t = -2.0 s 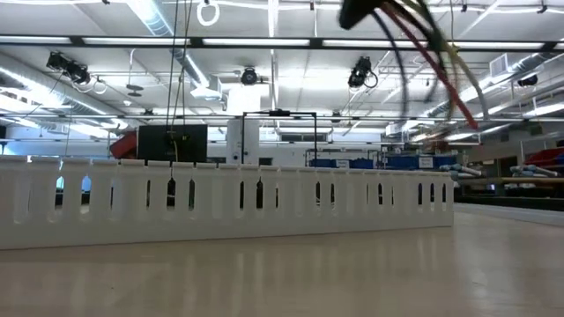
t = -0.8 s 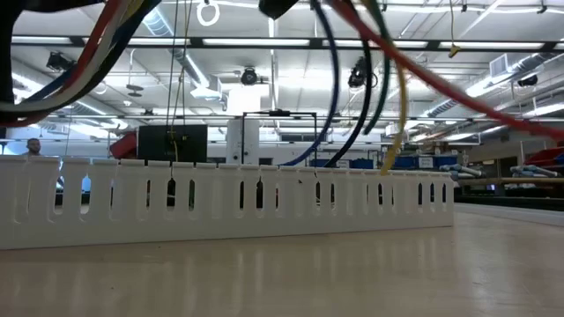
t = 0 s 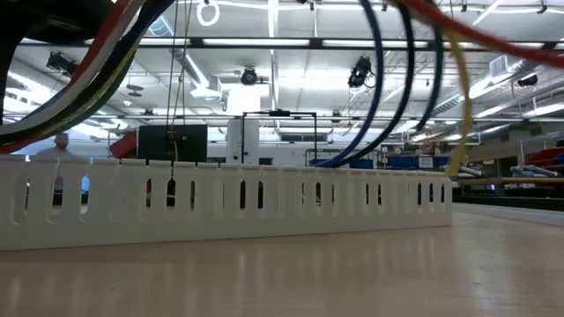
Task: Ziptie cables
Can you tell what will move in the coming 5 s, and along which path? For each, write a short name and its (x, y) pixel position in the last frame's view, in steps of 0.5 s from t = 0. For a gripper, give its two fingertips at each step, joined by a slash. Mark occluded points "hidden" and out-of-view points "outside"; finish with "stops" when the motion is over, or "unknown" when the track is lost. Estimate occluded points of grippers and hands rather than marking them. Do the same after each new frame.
white slotted cable duct: (206, 201) (207, 201) (213, 200) (213, 200) (203, 201) (190, 201) (176, 201) (160, 202) (152, 203) (142, 203) (137, 203)
multicolored cable bundle with black zip tie: (256, 40) (260, 44) (264, 44) (268, 55) (269, 64) (281, 78) (297, 105) (315, 140) (316, 157) (313, 166) (313, 172)
robot's left gripper: outside (7, 118)/outside (11, 108)/outside (25, 97)/outside (20, 90)/outside outside outside (22, 31)/outside (54, 7)/(16, 13) outside (83, 81)/(49, 90)
robot's right gripper: outside outside outside outside outside (350, 55)/(350, 57) (341, 97)/(341, 99) (367, 151)/(367, 152) (361, 158)/(361, 159) (322, 139)/(324, 158) (338, 92)/(334, 95)

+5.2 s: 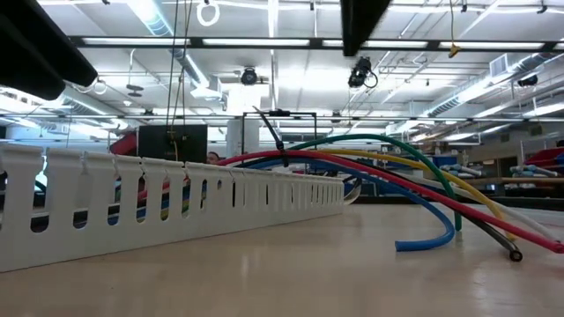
white slotted cable duct: (137, 203) (137, 203) (129, 205) (125, 206) (122, 205) (119, 204) (123, 203) (119, 203) (112, 202) stops
multicolored cable bundle with black zip tie: (313, 172) (313, 172) (295, 176) (248, 176) (234, 176) (225, 179) (229, 179) (199, 175) (148, 173) (141, 180) (141, 180)
robot's left gripper: (94, 77)/(64, 87) (144, 84)/(125, 95) (177, 145)/(161, 163) (155, 182)/(127, 206) (137, 189)/(101, 216) (79, 212)/(9, 247) outside outside outside outside outside
robot's right gripper: (361, 52)/(352, 63) (336, 182)/(336, 182) (367, 204)/(367, 204) (314, 175)/(314, 175) (288, 179)/(288, 179) (289, 181)/(289, 181) (334, 162)/(334, 162) (331, 224)/(331, 224) (274, 180)/(274, 180) (263, 183)/(263, 183) (272, 138)/(272, 138)

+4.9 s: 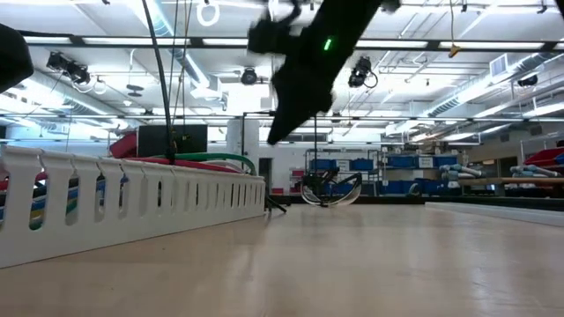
white slotted cable duct: (110, 202) (110, 202) (110, 202) (109, 201) (130, 199) (157, 197) (152, 199) (152, 199) (149, 199) (146, 199) (143, 199)
multicolored cable bundle with black zip tie: (141, 180) (141, 180) (141, 180) (141, 183) (165, 181) (194, 179) (211, 185) (211, 185) (207, 185) (203, 185) (200, 186)
robot's left gripper: outside outside outside outside outside outside (58, 119)/outside outside outside outside (88, 11)/outside
robot's right gripper: (269, 145)/(269, 145) (256, 155)/(256, 155) (237, 150)/(237, 150) (233, 182)/(233, 182) (269, 192)/(269, 192) (291, 169)/(291, 169) (307, 85)/(307, 85) (309, 194)/(309, 194) (320, 204)/(320, 203) (317, 177)/(317, 177) (306, 169)/(306, 169)

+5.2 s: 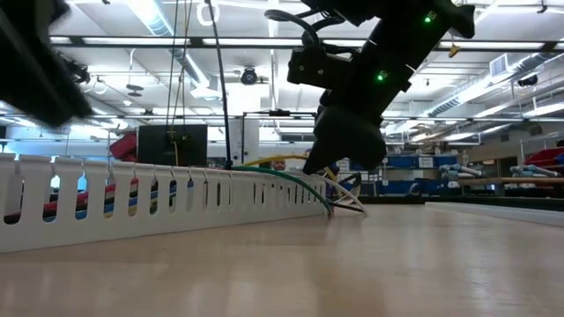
white slotted cable duct: (142, 199) (141, 200) (152, 200) (168, 200) (180, 201) (179, 201) (167, 202) (154, 203) (149, 203) (143, 203) (142, 203)
multicolored cable bundle with black zip tie: (199, 186) (201, 186) (204, 188) (212, 188) (222, 186) (223, 185) (216, 184) (205, 184) (195, 185) (179, 185) (172, 186)
robot's left gripper: (93, 108)/(72, 114) (116, 149)/(98, 162) (117, 175)/(116, 175) outside (35, 212)/(35, 212) (33, 224)/(33, 224) (15, 227)/(15, 227) outside outside outside outside
robot's right gripper: (305, 170)/(305, 170) (297, 165)/(297, 165) (296, 164)/(296, 164) (304, 78)/(304, 78) (371, 86)/(371, 86) (372, 242)/(372, 242) (372, 173)/(372, 173) (356, 178)/(356, 178) (340, 174)/(340, 174) (322, 174)/(322, 174) (314, 195)/(314, 195)

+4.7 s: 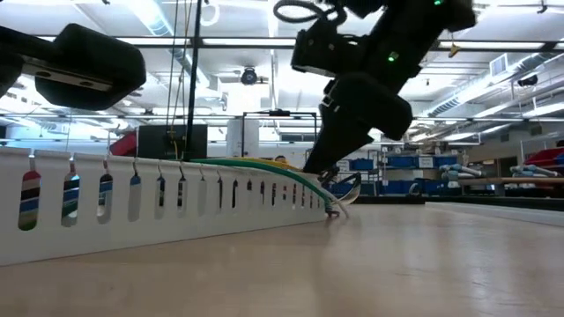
white slotted cable duct: (140, 203) (143, 203) (147, 203) (147, 203) (147, 203) (146, 204) (144, 204) (138, 204) (131, 203) (123, 203) (118, 203)
robot's right gripper: (315, 184)/(315, 184) (326, 198)/(326, 198) (363, 94)/(363, 94) (322, 177)/(322, 177) (345, 120)/(339, 121) (361, 202)/(336, 197) (313, 200)/(313, 200) (306, 186)/(306, 186) (286, 170)/(286, 170) (280, 174)/(280, 174) (268, 164)/(268, 164)

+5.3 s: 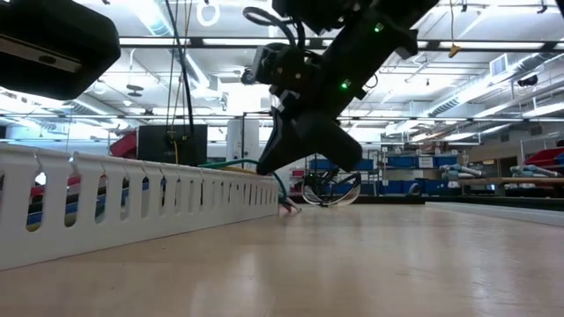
white slotted cable duct: (116, 203) (111, 202) (115, 200) (117, 198) (116, 198) (115, 198) (115, 198) (113, 198) (110, 198) (106, 198) (102, 198)
multicolored cable bundle with black zip tie: (160, 188) (150, 188) (146, 188) (142, 188) (140, 188) (139, 188) (139, 188) (137, 187) (135, 186) (125, 184) (114, 182)
robot's right gripper: (258, 171)/(258, 171) (246, 174)/(246, 174) (290, 151)/(290, 151) (297, 212)/(295, 208) (259, 191)/(255, 175) (249, 195)/(246, 185) (258, 205)/(257, 201) (254, 157)/(254, 157) (242, 169)/(242, 169) (230, 171)/(230, 171) (209, 153)/(209, 153)

